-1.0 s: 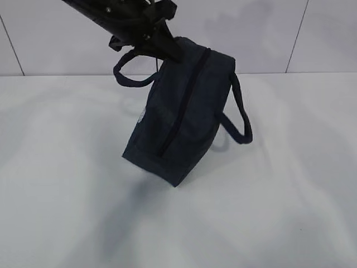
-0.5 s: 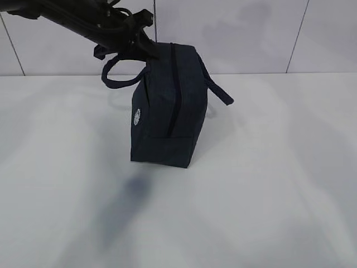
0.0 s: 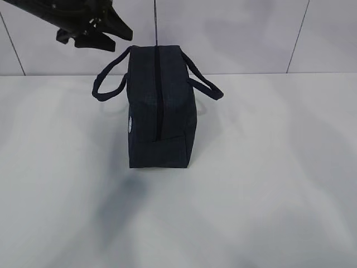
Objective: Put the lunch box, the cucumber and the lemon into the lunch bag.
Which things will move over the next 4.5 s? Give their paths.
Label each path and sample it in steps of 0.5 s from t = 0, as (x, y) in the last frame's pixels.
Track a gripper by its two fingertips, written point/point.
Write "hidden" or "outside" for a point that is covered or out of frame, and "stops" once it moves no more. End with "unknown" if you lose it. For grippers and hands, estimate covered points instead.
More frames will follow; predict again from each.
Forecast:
robot's left gripper: (117, 45)/(131, 36) outside outside outside stops

